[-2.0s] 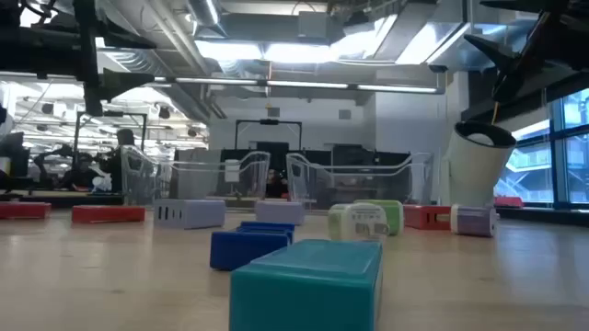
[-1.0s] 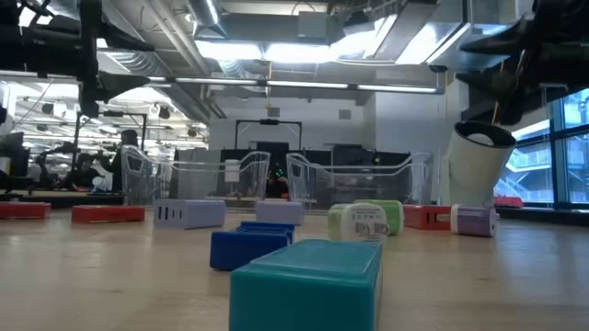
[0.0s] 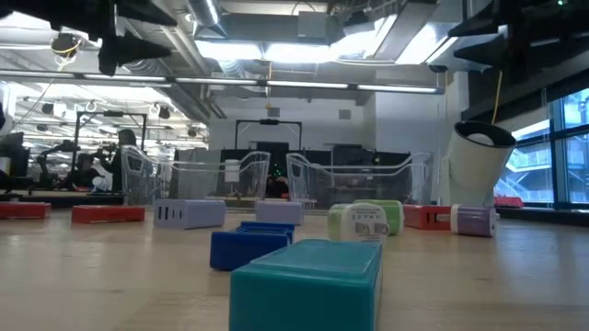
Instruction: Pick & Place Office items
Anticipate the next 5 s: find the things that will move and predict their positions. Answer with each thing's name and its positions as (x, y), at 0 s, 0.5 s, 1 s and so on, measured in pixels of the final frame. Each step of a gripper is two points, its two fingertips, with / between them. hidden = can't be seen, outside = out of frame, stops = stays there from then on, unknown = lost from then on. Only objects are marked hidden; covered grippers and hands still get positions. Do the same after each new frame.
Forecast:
red power bank: (20, 211) (20, 211) (20, 211) (20, 211) (20, 211) (23, 211) (84, 177) (237, 68) (269, 16) (247, 42) (212, 137)
robot's left gripper: (174, 58)/(180, 32) (126, 119)/(125, 105) (84, 158)/(74, 161) (42, 178)/(26, 184) outside outside (75, 183)/(70, 181) (236, 84)/(244, 79) (276, 26)/(284, 16) (246, 72)/(257, 65) (198, 161)/(211, 162)
robot's right gripper: (447, 34)/(452, 53) (435, 7)/(441, 25) outside/(432, 13) (419, 4)/(427, 18) (416, 1)/(422, 16) (416, 1)/(422, 16) (416, 1)/(422, 17) (406, 13)/(413, 29) (397, 23)/(406, 42) (391, 32)/(401, 50) (390, 36)/(400, 53)

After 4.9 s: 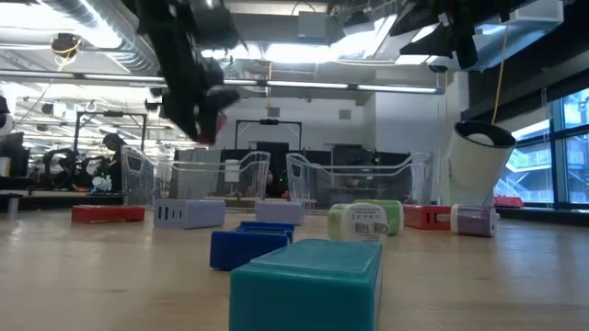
red power bank: (212, 129) (215, 171) (218, 198) (221, 202) stops
red power bank: (108, 214) (108, 214) (108, 214) (108, 214) (108, 214) (108, 214) (108, 214) (115, 209) (127, 200) (233, 117) hidden
robot's left gripper: (199, 146)/(212, 147) (207, 193)/(221, 193) (213, 192)/(231, 190) (231, 143)/(246, 134) (220, 100)/(226, 75) (122, 140)/(134, 133) (101, 188)/(106, 195) (98, 220)/(100, 226) (114, 209)/(118, 209) (235, 134)/(243, 124) outside

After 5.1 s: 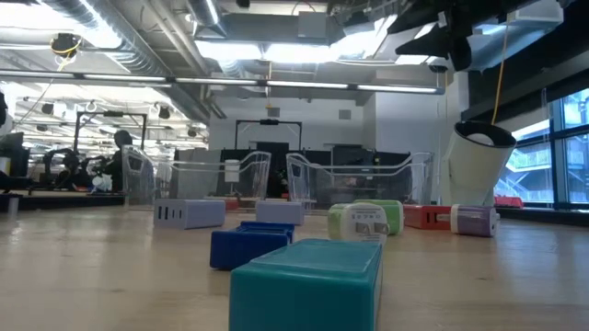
red power bank: hidden (291, 2) (250, 95) (231, 151) (223, 179) (225, 192) (230, 202) stops
robot's left gripper: outside (289, 1)/outside (245, 104)/(257, 100) (227, 156)/(240, 154) (220, 184)/(235, 184) (219, 181)/(238, 179) (241, 106)/(256, 94) (248, 32)/outside (67, 65)/(86, 23) outside outside
robot's right gripper: (387, 33)/(396, 52) (387, 35)/(397, 53) (388, 35)/(397, 53) (387, 39)/(397, 54) (387, 39)/(397, 54) (387, 39)/(397, 54) (388, 40)/(398, 55) (388, 40)/(398, 56) (390, 34)/(393, 55) (394, 45)/(397, 65) (394, 46)/(397, 65)

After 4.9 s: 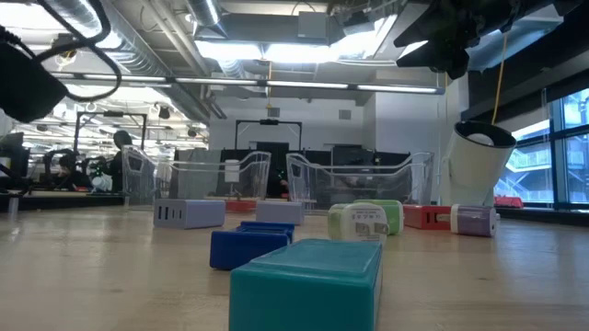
teal power bank: hidden hidden (60, 180) (286, 61) (335, 16) (291, 80) (255, 122) (225, 149) (194, 177) (182, 198) (182, 204)
robot's left gripper: outside outside (50, 189)/(64, 185) (300, 55)/(315, 43) (345, 2)/outside (300, 85)/(311, 78) (228, 150)/(237, 149) (184, 183)/(195, 185) (177, 187)/(189, 190) (175, 187)/(193, 190) (208, 159)/(224, 155)
robot's right gripper: (394, 46)/(397, 65) (394, 46)/(397, 65) (394, 46)/(397, 65) (394, 45)/(397, 65) (394, 46)/(398, 67) (394, 49)/(399, 69) (393, 57)/(402, 73) (394, 59)/(405, 73) stops

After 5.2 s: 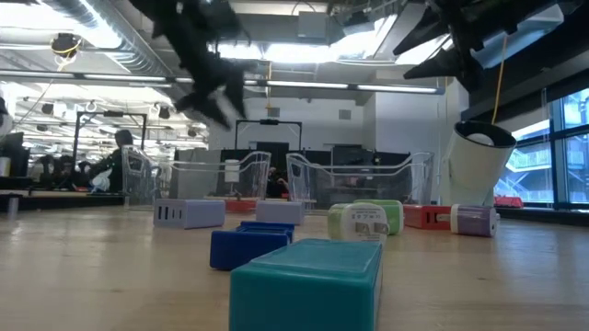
lavender USB charger: (190, 213) (190, 213) (190, 213) (190, 213) (219, 194) (263, 145) (319, 24) (317, 8) hidden hidden hidden
robot's left gripper: (234, 126)/(249, 118) (279, 64)/(292, 44) (241, 147)/(263, 131) (192, 206)/(223, 207) (182, 219)/(211, 220) (279, 151)/(304, 135) (318, 15)/outside outside outside outside outside
robot's right gripper: (394, 55)/(404, 77) (397, 61)/(406, 81) (398, 60)/(405, 80) (400, 63)/(407, 82) (400, 63)/(407, 82) (400, 64)/(407, 82) (388, 19)/(391, 47) outside/(380, 34) outside/(350, 2) outside outside

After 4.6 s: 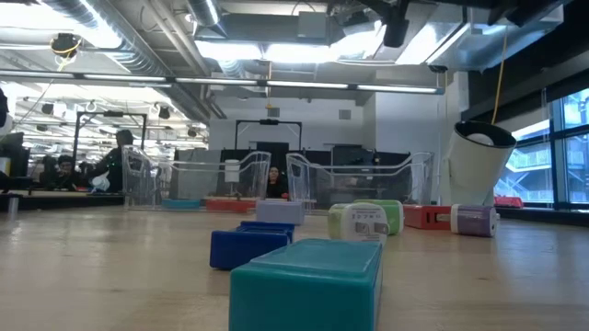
lavender USB charger: hidden hidden hidden hidden hidden hidden hidden (342, 28) (353, 83) (365, 138) (353, 166)
robot's left gripper: outside outside outside outside outside outside outside (313, 43)/(328, 39) (298, 65)/(316, 60) (290, 73)/(309, 64) (281, 82)/(299, 68)
robot's right gripper: outside outside outside outside outside outside outside/(337, 3) outside/(338, 33) (349, 90)/(364, 114) (359, 127)/(378, 144) (343, 154)/(364, 161)

